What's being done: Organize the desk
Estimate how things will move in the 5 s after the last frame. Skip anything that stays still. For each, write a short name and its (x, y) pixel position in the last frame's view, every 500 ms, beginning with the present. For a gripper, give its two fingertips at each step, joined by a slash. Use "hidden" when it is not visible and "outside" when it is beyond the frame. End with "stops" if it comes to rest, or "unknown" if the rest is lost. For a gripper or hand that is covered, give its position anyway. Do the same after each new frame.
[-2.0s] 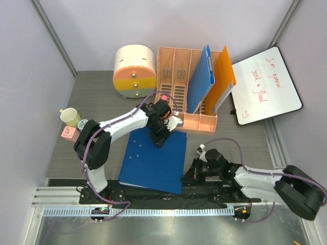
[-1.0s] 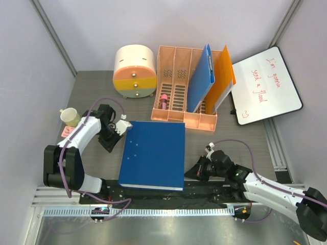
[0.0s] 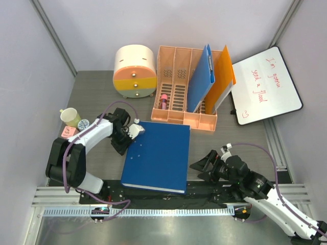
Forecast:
large blue ring binder: (157, 157) (158, 157) (158, 157) (158, 157) (159, 158) (159, 158) (160, 158) (165, 160) (168, 159) (178, 137) (188, 113)
robot's left gripper: (122, 153)/(123, 154) (123, 152)/(124, 153) (124, 152)/(124, 153) (125, 152)/(126, 153) (126, 151)/(127, 152) (126, 151)/(127, 152) (127, 152)/(128, 153) (132, 154)/(133, 155) (134, 152)/(135, 153) (133, 104)/(136, 106) (140, 111)/(142, 112)
robot's right gripper: (190, 167)/(198, 176) (187, 172)/(198, 183) (190, 173)/(199, 182) (190, 175)/(201, 185) (188, 171)/(198, 181) (183, 172)/(193, 182) (179, 168)/(187, 178) (178, 168)/(186, 179) (180, 170)/(180, 170) (189, 158)/(189, 158) (206, 126)/(206, 126)

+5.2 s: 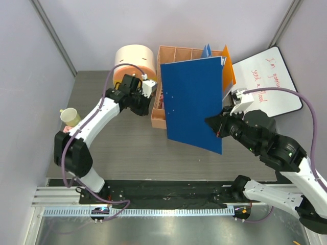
large blue ring binder: (193, 103) (192, 83) (184, 66) (172, 57) (179, 57) (183, 60) (184, 68) (186, 76) (190, 81) (193, 86) (196, 80)
peach file organizer: (186, 89) (186, 89) (186, 89) (187, 89) (189, 86) (191, 82) (190, 82) (190, 83) (193, 87) (195, 91) (195, 91)
blue clipboard folder: (201, 80) hidden hidden (202, 79) (203, 75) (203, 70) (204, 71) (205, 72) (208, 76) (211, 80) (211, 80)
orange folder: (220, 82) (220, 82) (220, 82) (220, 82) (219, 79) (218, 77) (220, 76) (222, 76) (226, 77) (230, 78) (230, 78)
small pink-capped tube: (162, 101) (163, 101) (163, 101) (163, 101) (164, 97) (164, 92) (164, 93) (165, 95) (168, 101) (172, 108) hidden
robot's left gripper: (146, 112)/(148, 113) (147, 98)/(150, 99) (160, 113)/(163, 114) (159, 118)/(160, 119) (157, 117)/(158, 118) (155, 121)/(156, 122) (155, 114)/(156, 115) (157, 100)/(158, 101) (159, 103)/(160, 104) (173, 106)/(175, 107) (172, 123)/(173, 123)
robot's right gripper: (207, 118)/(208, 118) (208, 101)/(209, 101) (197, 81)/(198, 80) (181, 78)/(182, 78) (186, 75)/(187, 74) (186, 81)/(187, 81) (185, 89)/(186, 89) (190, 99)/(191, 99) (198, 113)/(199, 114) (192, 125)/(193, 125) (200, 120)/(201, 120)

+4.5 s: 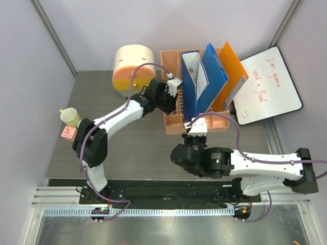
large blue ring binder: (194, 86) (196, 79) (198, 73) (195, 69) (192, 66) (187, 64) (187, 65) (188, 67) (189, 75) (194, 95) (197, 109)
blue clipboard folder: (211, 80) (211, 80) (211, 80) (210, 78) (210, 76) (207, 72) (207, 72) hidden hidden hidden (205, 77)
orange folder: (230, 78) (230, 78) (230, 78) (229, 76) (227, 74) (225, 70) (225, 70) (224, 71) (224, 73) stops
robot's left gripper: (175, 108)/(176, 109) (173, 123)/(173, 123) (174, 123)/(175, 123) (174, 123)/(175, 123) (173, 121)/(174, 122) (173, 120)/(174, 121) (173, 120)/(174, 121) (172, 121)/(172, 121) (168, 126)/(168, 126) (154, 91)/(155, 92) (174, 86)/(174, 87)
robot's right gripper: (194, 125)/(195, 124) (199, 118)/(200, 118) (199, 97)/(200, 97) (196, 90)/(197, 90) (192, 84)/(193, 84) (188, 82)/(189, 82) (187, 82)/(188, 82) (192, 80)/(193, 80) (202, 77)/(203, 77) (209, 101)/(210, 101) (208, 111)/(209, 111)

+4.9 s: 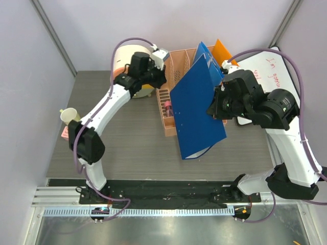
large blue ring binder: (197, 109) (196, 109) (194, 108) (195, 107) (212, 134) (225, 146) (233, 143) stops
robot's left gripper: (166, 80)/(167, 81) (182, 95)/(183, 96) (179, 105)/(180, 106) (179, 107)/(180, 108) (183, 111)/(183, 112) (183, 112)/(184, 112) (182, 107)/(183, 108) (176, 101)/(176, 101) (154, 100)/(157, 101) (134, 93)/(140, 95) (115, 96)/(122, 96)
robot's right gripper: (209, 111)/(210, 111) (209, 116)/(210, 116) (198, 104)/(199, 104) (183, 95)/(205, 93) (211, 107)/(234, 108) (209, 127)/(231, 131) (223, 125)/(243, 134) (255, 102)/(280, 114) (243, 93)/(267, 102) (271, 84)/(289, 99) (266, 116)/(278, 132)

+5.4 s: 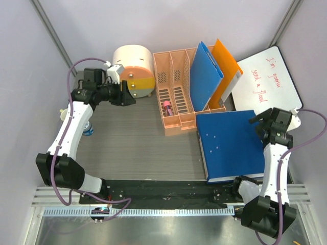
large blue ring binder: (232, 146) (232, 146) (232, 147) (229, 150) (228, 151) (217, 151) (198, 150) (189, 150) stops
peach file organizer: (189, 91) (189, 91) (189, 91) (189, 91) (189, 91) (187, 89) (184, 86) stops
blue clipboard folder: (205, 77) (205, 77) (205, 77) (205, 77) (205, 77) (203, 76) (198, 75) stops
orange folder: (224, 75) (224, 75) (224, 75) (224, 75) (224, 75) (221, 75) (216, 76) stops
small pink-capped tube: (168, 108) hidden hidden hidden hidden hidden hidden hidden hidden (159, 96) (160, 96)
robot's left gripper: (129, 100)/(135, 101) (140, 105)/(146, 107) (168, 116)/(173, 119) (169, 114)/(174, 117) (175, 119)/(179, 123) (177, 122)/(181, 126) (174, 122)/(179, 126) (160, 123)/(164, 126) (153, 135)/(156, 138) (157, 132)/(160, 134) (168, 131)/(171, 134)
robot's right gripper: (252, 122)/(263, 139) (246, 126)/(257, 142) (256, 132)/(270, 148) (247, 137)/(254, 149) (255, 135)/(264, 151) (252, 138)/(264, 153) (226, 136)/(241, 147) (226, 134)/(242, 145) (211, 138)/(222, 150) (210, 143)/(223, 154) (206, 144)/(218, 156)

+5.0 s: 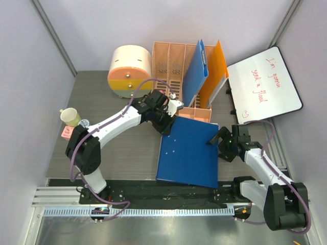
large blue ring binder: (189, 151) (183, 152) (174, 156) (172, 155) (172, 154) (175, 155) (176, 153) (177, 151) (175, 160) (175, 164) (177, 163)
robot's left gripper: (167, 131)/(170, 134) (170, 133)/(173, 136) (165, 134)/(167, 137) (164, 133)/(166, 136) (129, 126)/(132, 129) (144, 142)/(146, 144) (142, 137)/(144, 139) (149, 114)/(151, 116) (168, 109)/(170, 111) (175, 115)/(177, 117) (164, 120)/(166, 123)
robot's right gripper: (207, 144)/(219, 156) (199, 143)/(210, 155) (191, 152)/(200, 163) (192, 155)/(199, 166) (191, 155)/(198, 166) (192, 155)/(198, 165) (194, 157)/(194, 157) (198, 147)/(198, 148) (201, 159)/(202, 159) (203, 156)/(203, 157) (197, 134)/(197, 134)

